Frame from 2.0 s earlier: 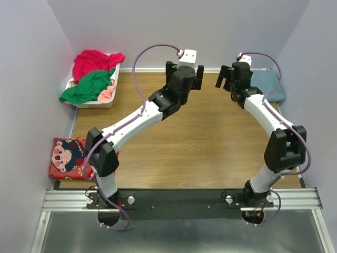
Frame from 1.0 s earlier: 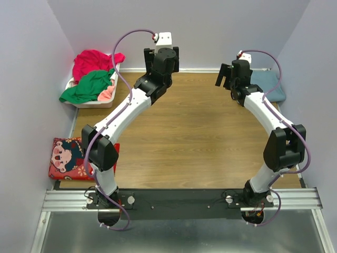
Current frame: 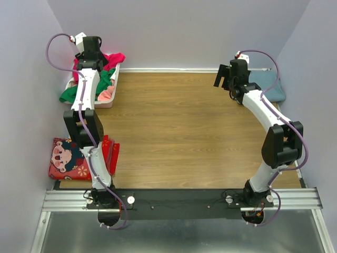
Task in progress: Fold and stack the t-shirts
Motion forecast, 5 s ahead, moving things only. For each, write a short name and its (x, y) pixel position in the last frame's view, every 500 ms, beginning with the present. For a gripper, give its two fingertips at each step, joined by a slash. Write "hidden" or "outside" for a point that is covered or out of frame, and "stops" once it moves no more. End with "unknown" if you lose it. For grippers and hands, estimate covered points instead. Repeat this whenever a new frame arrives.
green t-shirt: (88, 87) (88, 87) (88, 87) (96, 82) (103, 77) (131, 73) (171, 85) (195, 94) (181, 90) (181, 99) (180, 108)
robot's left gripper: (91, 68)/(101, 62) (89, 80)/(97, 74) (93, 88)/(98, 83) (97, 86)/(97, 86) (110, 55)/(110, 55) (152, 39)/(152, 39) (198, 50)/(198, 50) (188, 58)/(188, 58) (185, 47)/(185, 47) (187, 51)/(204, 56) (162, 70)/(177, 71)
robot's right gripper: (218, 81)/(234, 85) (217, 84)/(233, 88) (216, 85)/(232, 89) (216, 84)/(231, 88) (217, 81)/(233, 85) (227, 73)/(243, 78) (233, 74)/(248, 81) (229, 77)/(244, 83) (204, 98)/(215, 100) (200, 106)/(213, 107) (215, 99)/(230, 102)

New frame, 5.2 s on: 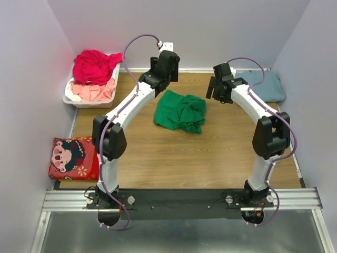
green t-shirt: (180, 112) (180, 112) (180, 112) (180, 112) (180, 112) (180, 112) (181, 112) (184, 105) (193, 80) (178, 70) (186, 73)
robot's left gripper: (159, 73)/(172, 74) (156, 84)/(167, 83) (157, 88)/(166, 88) (156, 89)/(166, 88) (156, 93)/(166, 92) (161, 91)/(170, 91) (167, 95)/(170, 95) (161, 84)/(161, 84) (141, 40)/(141, 40) (122, 36)/(122, 36) (104, 33)/(104, 33)
robot's right gripper: (210, 98)/(224, 101) (188, 110)/(197, 110) (190, 117)/(196, 117) (187, 117)/(190, 117) (188, 117)/(188, 117) (196, 113)/(196, 113) (200, 111)/(200, 111) (220, 102)/(220, 102) (249, 66)/(249, 66) (259, 62)/(259, 62) (277, 45)/(277, 45)

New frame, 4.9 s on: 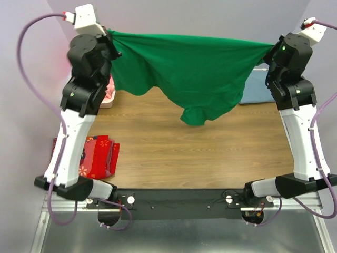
green t-shirt: (187, 71) (185, 85) (186, 102) (179, 99) (179, 99) (179, 99) (179, 99) (180, 103) (183, 106) stops
robot's left gripper: (108, 35)/(108, 35) (133, 56)/(133, 56) (139, 63)/(139, 63) (124, 62)/(133, 59) (126, 78)/(133, 76) (125, 96)/(131, 94) (122, 100)/(128, 98) (121, 102)/(127, 100) (121, 115)/(127, 113) (124, 118)/(131, 115) (125, 122)/(132, 119)
robot's right gripper: (277, 47)/(277, 47) (255, 56)/(255, 56) (233, 73)/(233, 73) (225, 65)/(236, 70) (210, 82)/(222, 85) (199, 105)/(210, 107) (200, 114)/(211, 116) (209, 121)/(220, 123) (214, 123)/(225, 126) stops

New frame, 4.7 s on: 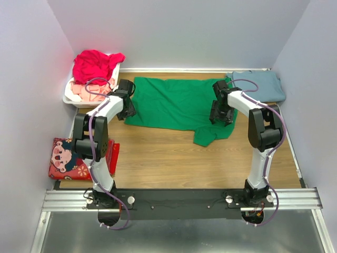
green t-shirt: (183, 106) (183, 106) (182, 106) (180, 103) (178, 101) (177, 102) (176, 102) (173, 100) (163, 96) (169, 92) (170, 95)
robot's left gripper: (124, 119)/(131, 116) (125, 123)/(132, 120) (129, 121)/(130, 121) (127, 112)/(127, 112) (122, 69)/(122, 69) (129, 74)/(129, 74) (129, 74)/(129, 74) (124, 74)/(124, 74) (107, 57)/(107, 57) (95, 50)/(95, 50) (126, 67)/(126, 67)
robot's right gripper: (214, 123)/(225, 126) (214, 123)/(225, 126) (214, 123)/(225, 126) (217, 120)/(227, 122) (217, 117)/(228, 120) (196, 129)/(206, 129) (197, 130)/(200, 130) (202, 119)/(202, 119) (212, 100)/(212, 100) (230, 77)/(230, 77) (216, 89)/(216, 89)

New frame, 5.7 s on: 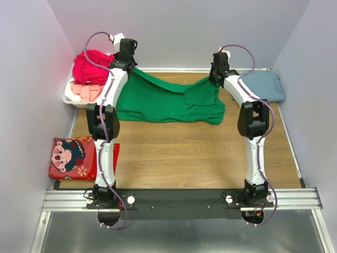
green t-shirt: (170, 100) (170, 101) (170, 101) (170, 101) (170, 101) (170, 100) (170, 100) (170, 100) (171, 98) (180, 80) (189, 67)
robot's left gripper: (127, 64)/(127, 64) (128, 64)/(128, 64) (128, 64)/(128, 64) (128, 64)/(128, 64) (128, 64)/(128, 64) (127, 65)/(127, 65) (127, 65)/(127, 65) (127, 67)/(127, 67) (127, 67)/(127, 67) (119, 44)/(119, 44) (98, 27)/(98, 27)
robot's right gripper: (212, 79)/(212, 79) (208, 81)/(218, 83) (210, 96)/(214, 98) (210, 99)/(215, 101) (210, 101)/(214, 102) (214, 99)/(215, 99) (214, 98)/(216, 98) (214, 99)/(214, 99) (219, 89)/(219, 89) (255, 40)/(255, 40) (288, 25)/(288, 25)

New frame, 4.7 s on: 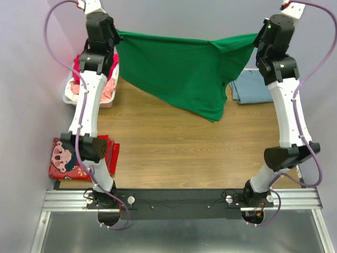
green t-shirt: (185, 70) (192, 65) (187, 70) (182, 75) (190, 61) (185, 85) (177, 120) (176, 114) (178, 99) (182, 86) (185, 78)
robot's left gripper: (112, 30)/(112, 30) (89, 39)/(89, 39) (86, 31)/(86, 31) (101, 24)/(101, 24) (90, 27)/(90, 27) (83, 28)/(83, 28) (123, 66)/(123, 66) (128, 55)/(128, 55) (130, 59)/(130, 59) (111, 33)/(111, 33) (94, 43)/(94, 43)
robot's right gripper: (266, 32)/(266, 32) (308, 28)/(308, 28) (292, 18)/(292, 18) (270, 17)/(270, 17) (299, 20)/(299, 20) (314, 20)/(314, 20) (239, 59)/(239, 59) (229, 62)/(229, 62) (231, 62)/(231, 62) (275, 33)/(275, 33) (292, 46)/(292, 46)

